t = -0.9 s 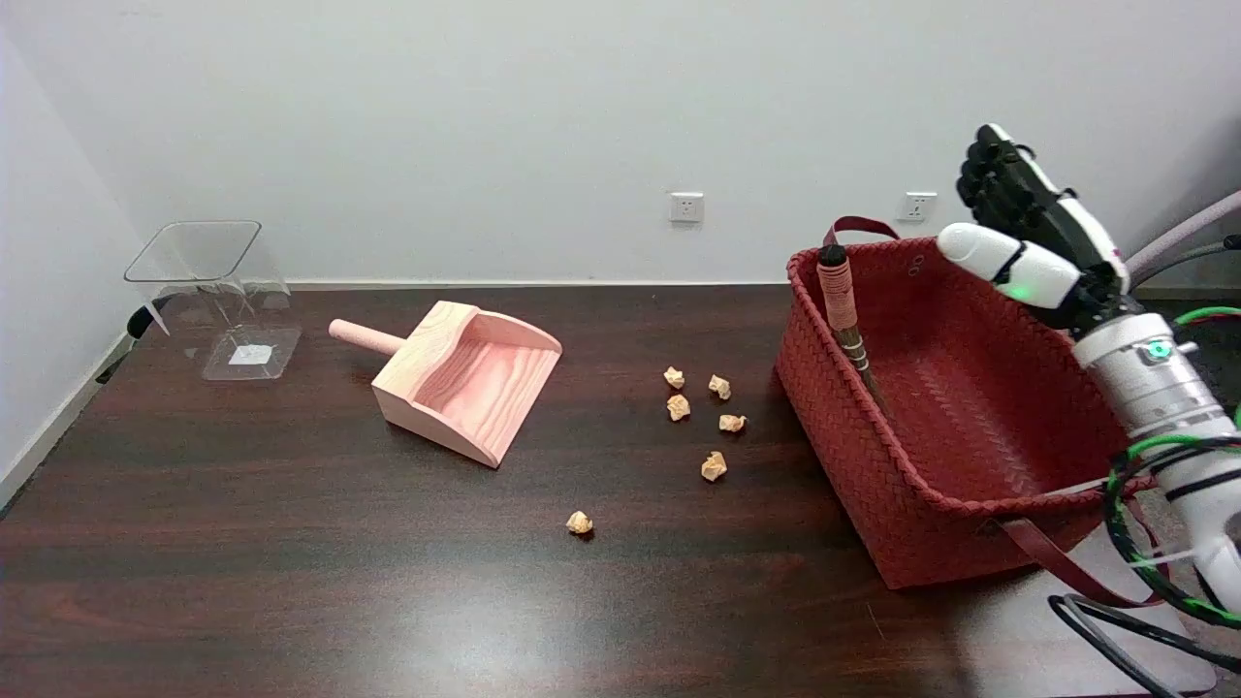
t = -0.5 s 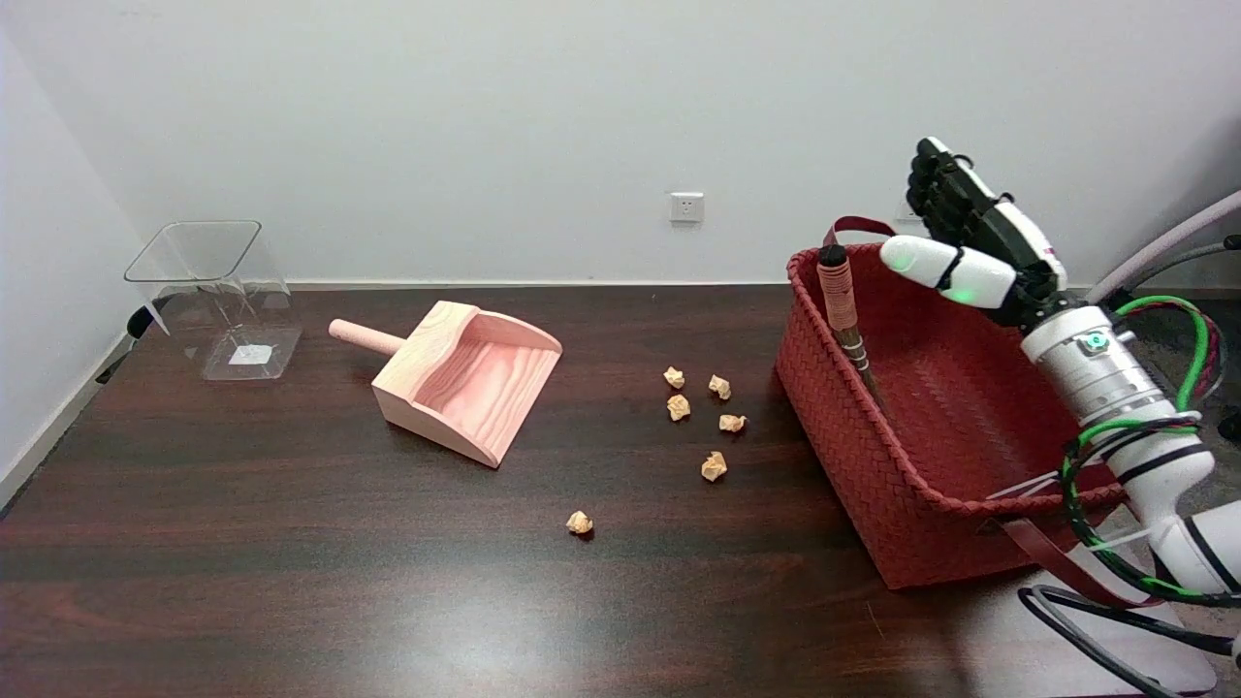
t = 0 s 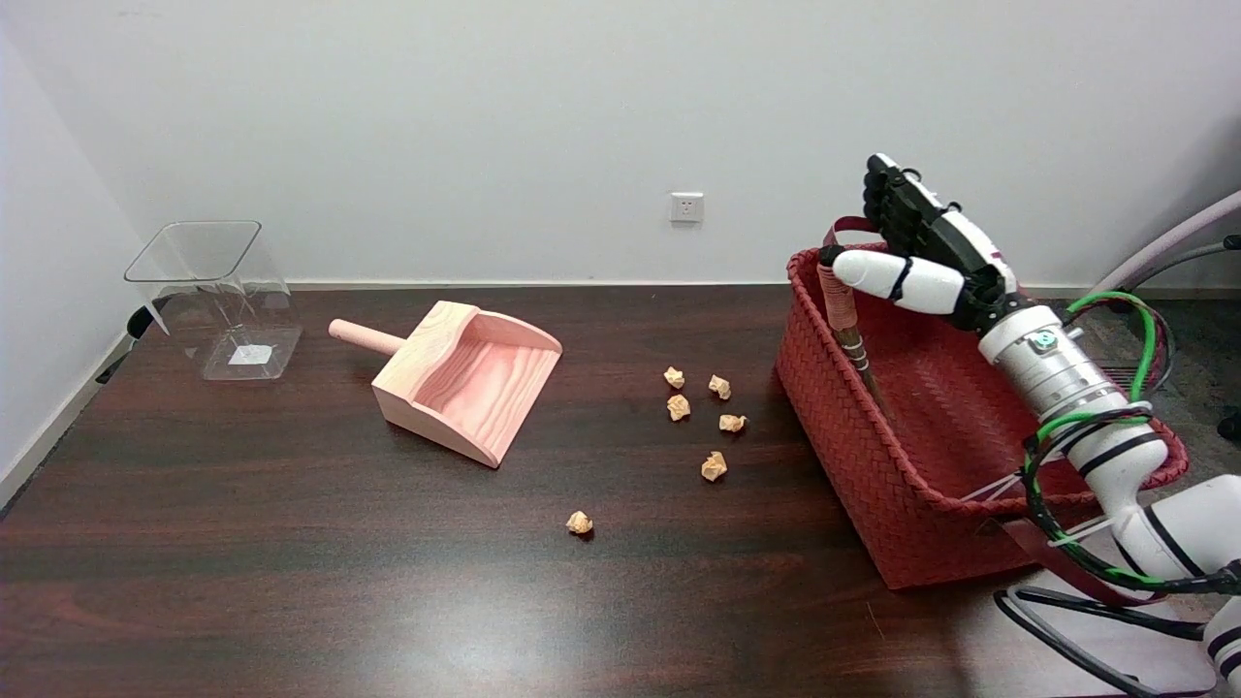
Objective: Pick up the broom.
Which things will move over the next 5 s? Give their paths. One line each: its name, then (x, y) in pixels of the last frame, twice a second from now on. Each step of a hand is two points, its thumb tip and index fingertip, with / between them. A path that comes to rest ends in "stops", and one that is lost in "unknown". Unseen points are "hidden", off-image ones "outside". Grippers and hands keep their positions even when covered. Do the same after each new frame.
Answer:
small brown straw broom: (861, 366) (861, 366) (863, 368) (864, 370) (871, 370) (882, 370) (894, 368) (909, 350) (918, 307) (922, 253) (926, 199)
white five-fingered robot hand: (838, 266)/(875, 159) (805, 283)/(840, 173) (789, 292)/(807, 206) (772, 301)/(773, 239) (775, 297)/(780, 264) (789, 284)/(813, 283) (805, 269)/(838, 283) (829, 241)/(859, 263) (848, 186)/(873, 220) (863, 118)/(881, 162) (877, 50)/(889, 105)

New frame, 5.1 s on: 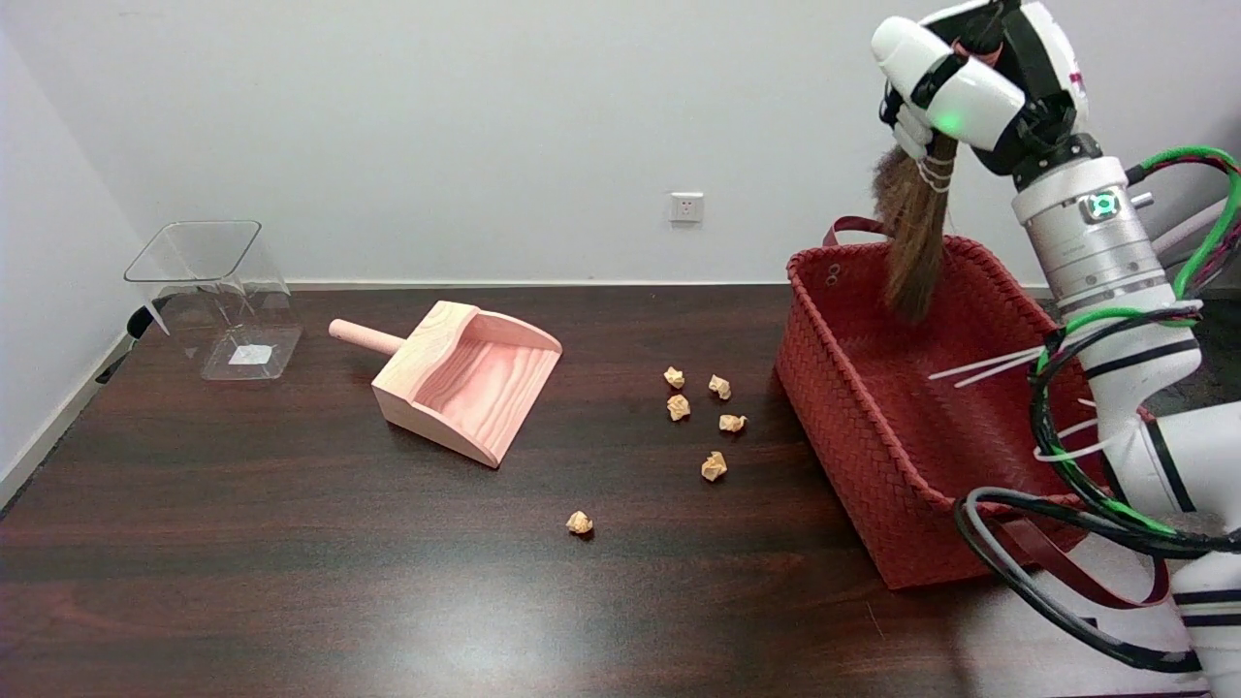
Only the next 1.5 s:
small brown straw broom: (927, 188) (869, 153) (793, 161) (745, 215)
white five-fingered robot hand: (880, 37)/(890, 93) (853, 0)/(849, 56) (789, 0)/(779, 64) (721, 48)/(719, 118)

